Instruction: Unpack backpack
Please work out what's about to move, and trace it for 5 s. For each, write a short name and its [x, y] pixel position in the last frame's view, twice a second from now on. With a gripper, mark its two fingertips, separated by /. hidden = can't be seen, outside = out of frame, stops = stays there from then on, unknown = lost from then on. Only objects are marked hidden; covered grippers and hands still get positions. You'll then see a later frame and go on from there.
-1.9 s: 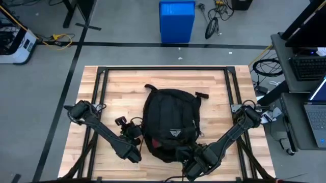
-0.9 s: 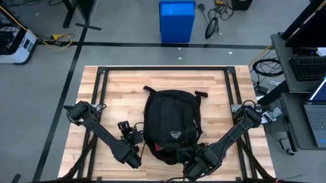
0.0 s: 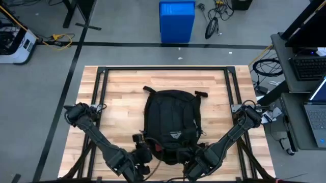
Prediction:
black backpack: [172, 127] [173, 126] [173, 126] [174, 126] [174, 127] [177, 127] [177, 127] [177, 128] [177, 128] [179, 127] [181, 127]
left gripper: [153, 147]/[150, 146] [155, 145]/[152, 144] [157, 143]/[154, 141] [158, 141]/[155, 139] [160, 138]/[157, 136] [165, 135]/[161, 133] [165, 135]/[161, 133] [166, 142]/[163, 139] [167, 143]/[164, 139] [170, 142]/[166, 138] [173, 146]/[166, 138]

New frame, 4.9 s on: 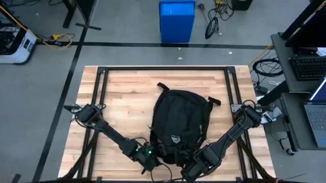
black backpack: [179, 127] [188, 126] [191, 127] [194, 128] [194, 129] [194, 130] [194, 131] [194, 131] [195, 131] [197, 134] [197, 135]
left gripper: [171, 146]/[165, 138] [179, 147]/[172, 138] [182, 148]/[177, 138] [185, 148]/[180, 138] [185, 147]/[180, 138] [184, 146]/[178, 137] [184, 146]/[177, 137] [186, 148]/[181, 139] [189, 152]/[185, 142] [192, 154]/[189, 145] [192, 155]/[189, 146]

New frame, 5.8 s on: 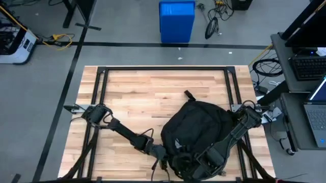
right gripper: [175, 157]/[177, 155] [174, 156]/[176, 154] [173, 152]/[175, 150] [172, 152]/[174, 150] [174, 154]/[176, 153] [177, 155]/[179, 153] [179, 155]/[181, 153] [181, 156]/[183, 154] [184, 158]/[185, 156] [186, 161]/[187, 159] [186, 161]/[187, 159]

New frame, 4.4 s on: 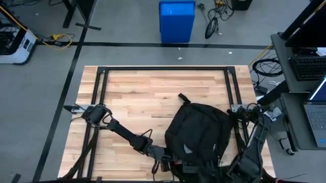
left gripper: [192, 161]/[191, 151] [191, 162]/[191, 151] [190, 163]/[188, 152] [187, 165]/[186, 152] [185, 165]/[183, 151] [186, 166]/[184, 152] [185, 166]/[185, 152] [187, 166]/[187, 153] [189, 166]/[188, 152] [190, 165]/[189, 152] [189, 162]/[188, 154]
right gripper: [186, 161]/[187, 159] [186, 161]/[187, 159] [186, 162]/[187, 160] [186, 163]/[187, 161] [187, 165]/[188, 163] [187, 166]/[188, 164] [186, 167]/[187, 164] [186, 168]/[187, 164] [185, 167]/[186, 163] [189, 167]/[190, 161] [190, 171]/[192, 164]

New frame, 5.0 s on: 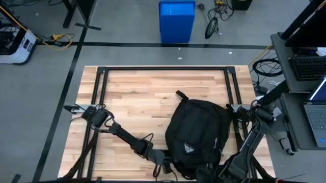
black backpack: [197, 138] [197, 138] [196, 135] [195, 135] [194, 129] [192, 126] [190, 124] stops
black rectangular box: hidden hidden hidden [194, 161] [191, 158] [188, 157] [183, 154] [176, 152] [165, 154] [160, 157] [157, 158]
left gripper: [189, 162]/[188, 154] [188, 161]/[187, 154] [187, 161]/[186, 154] [185, 162]/[183, 155] [181, 162]/[178, 154] [179, 162]/[175, 154] [172, 162]/[168, 154] [165, 162]/[160, 155] [154, 167]/[149, 159] [148, 171]/[143, 163] [146, 172]/[140, 164]
right gripper: [190, 171]/[192, 164] [188, 171]/[191, 162] [186, 169]/[189, 159] [192, 165]/[193, 154] [191, 154]/[193, 147] [192, 146]/[194, 141] [192, 140]/[195, 136] [193, 146]/[197, 140] [187, 155]/[194, 148] [175, 158]/[182, 152] [164, 165]/[170, 157]

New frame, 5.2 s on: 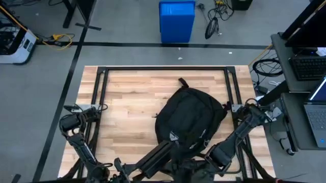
black rectangular box: [156, 159] [156, 159] [157, 157] [159, 152] [159, 137] [148, 111] [138, 84] [133, 89] [131, 95] [129, 93] [127, 92]
left gripper: [145, 172]/[140, 164] [145, 172]/[140, 164] [146, 171]/[140, 163] [148, 166]/[142, 158] [150, 151]/[144, 145] [141, 126]/[135, 119] [131, 100]/[125, 93] [126, 103]/[120, 98] [124, 106]/[119, 101] [122, 105]/[117, 99] [121, 104]/[116, 98]
right gripper: [159, 168]/[166, 159] [153, 170]/[160, 160] [153, 169]/[159, 161] [162, 166]/[166, 163] [174, 167]/[177, 165] [177, 168]/[179, 166] [180, 169]/[182, 167] [180, 169]/[182, 167] [181, 168]/[183, 166] [181, 166]/[183, 164] [180, 164]/[182, 162]

